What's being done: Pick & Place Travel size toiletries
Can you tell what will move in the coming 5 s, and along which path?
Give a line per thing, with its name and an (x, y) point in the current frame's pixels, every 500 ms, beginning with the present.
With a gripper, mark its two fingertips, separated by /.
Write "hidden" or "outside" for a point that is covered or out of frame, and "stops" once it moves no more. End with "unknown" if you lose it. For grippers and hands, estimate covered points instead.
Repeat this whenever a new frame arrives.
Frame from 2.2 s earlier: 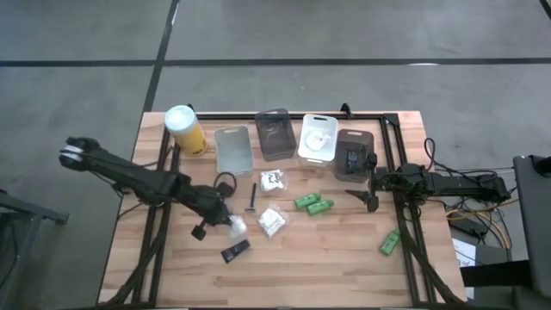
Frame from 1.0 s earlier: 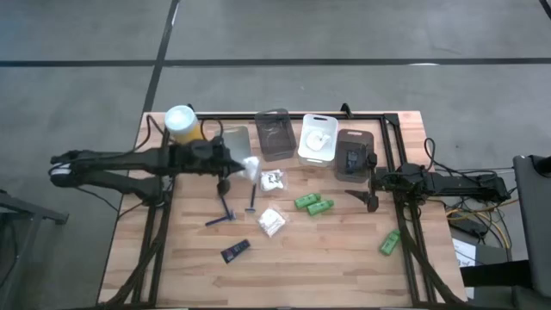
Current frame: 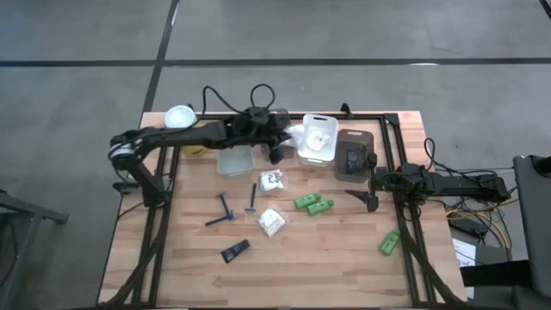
small bag of white cotton items: (295, 136) (293, 133) (290, 133) (289, 133) (289, 133) (289, 131) (291, 129) (293, 128) (295, 130) (310, 128) (319, 130)
robot's left gripper: (291, 135)/(291, 136) (289, 132)/(289, 132) (285, 133)/(285, 134) (285, 133)/(285, 134) (284, 134)/(284, 134) (282, 131)/(282, 131) (284, 131)/(284, 131) (284, 132)/(284, 132) (284, 131)/(284, 133) (281, 128)/(283, 136) (281, 128)/(283, 137)
robot's right gripper: (345, 191)/(345, 171) (345, 190)/(345, 171) (372, 168)/(371, 146) (361, 136)/(358, 136) (313, 145)/(320, 136) (291, 146)/(302, 133) (288, 140)/(296, 130) (288, 138)/(291, 133) (292, 138)/(293, 137) (310, 132)/(312, 131) (325, 129)/(327, 128)

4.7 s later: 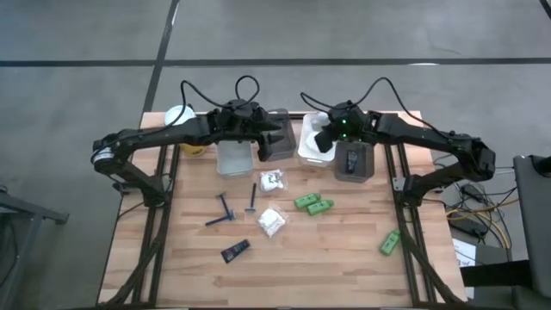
small bag of white cotton items: (320, 127) (319, 133) (316, 140) stops
robot's left gripper: (280, 128)/(283, 137) (281, 128)/(283, 137) (281, 128)/(283, 137) (281, 128)/(283, 137) (280, 128)/(283, 137) (280, 128)/(283, 137) (281, 129)/(283, 138) (280, 131)/(283, 139) (290, 127)/(292, 137) (292, 119)/(293, 130) (288, 120)/(289, 131)
robot's right gripper: (322, 129)/(324, 128) (325, 138)/(326, 137) (320, 147)/(322, 145) (318, 146)/(326, 140) (323, 134)/(335, 124) (344, 132)/(356, 119) (342, 154)/(346, 136) (343, 167)/(345, 149) stops

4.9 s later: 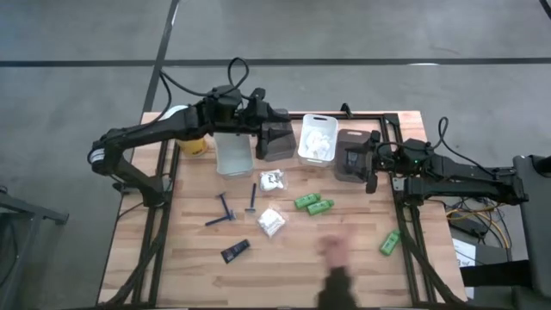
dark blue tube: (235, 251) (235, 251) (235, 251) (235, 251) (235, 251) (235, 251) (235, 251) (235, 251) (234, 249) hidden (262, 212)
robot's left gripper: (289, 119)/(290, 130) (276, 137)/(277, 146) (249, 170)/(250, 177) (228, 204)/(227, 210) (232, 226)/(231, 233) (239, 231)/(236, 247) (241, 241)/(239, 257) (244, 237)/(244, 252) (241, 239)/(240, 243) (250, 233)/(249, 238) (268, 208)/(268, 213)

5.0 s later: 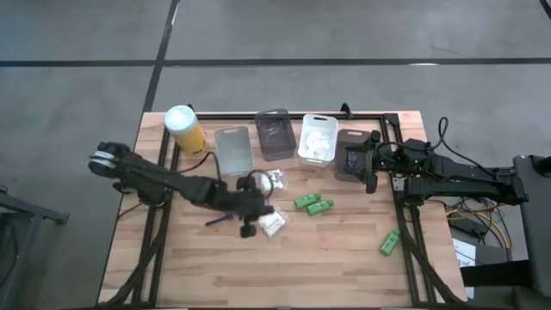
dark blue tube: (262, 212) (298, 189) (319, 185) stops
robot's left gripper: (268, 208)/(268, 213) (302, 185)/(303, 190) (326, 179)/(326, 184) (327, 184)/(327, 189) (326, 181)/(325, 189) (319, 178)/(319, 189) (308, 186)/(312, 196) (303, 194)/(305, 204) (304, 198)/(306, 208) (303, 196)/(304, 204) (305, 193)/(306, 201)

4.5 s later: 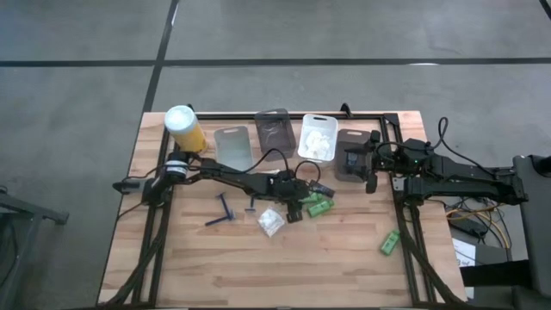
small green bottle: (309, 199) (310, 191) (311, 184) (312, 177) (303, 152) (287, 131) (276, 127) (277, 131) (277, 135) stops
black handheld device: hidden hidden hidden hidden hidden hidden (246, 299) (248, 297) (251, 294) (253, 296) (259, 301)
robot's left gripper: (303, 196)/(304, 204) (305, 193)/(306, 201) (306, 180)/(308, 189) (303, 173)/(306, 181) (295, 147)/(298, 155) (277, 126)/(281, 133) (268, 125)/(271, 133) (269, 132)/(272, 139) (272, 131)/(274, 138) (271, 129)/(274, 140) (277, 121)/(280, 133)

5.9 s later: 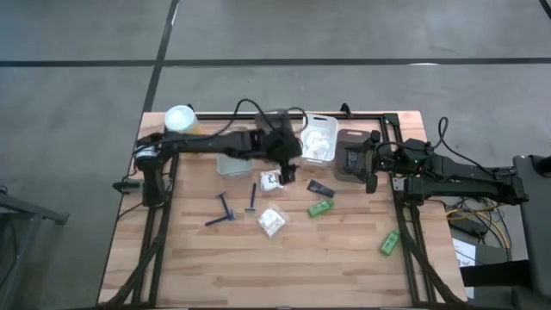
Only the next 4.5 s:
small green bottle: (320, 208) (320, 208) (320, 208) (321, 208) (322, 207) (322, 206) (322, 205) (321, 206) (315, 198) (297, 171)
robot's left gripper: (298, 153)/(300, 166) (305, 180)/(308, 194) (314, 199)/(317, 213) (324, 201)/(327, 216) (319, 200)/(324, 218) (315, 196)/(321, 213) (317, 200)/(318, 218) (316, 207)/(317, 215) (311, 198)/(312, 207) (294, 170)/(296, 179)

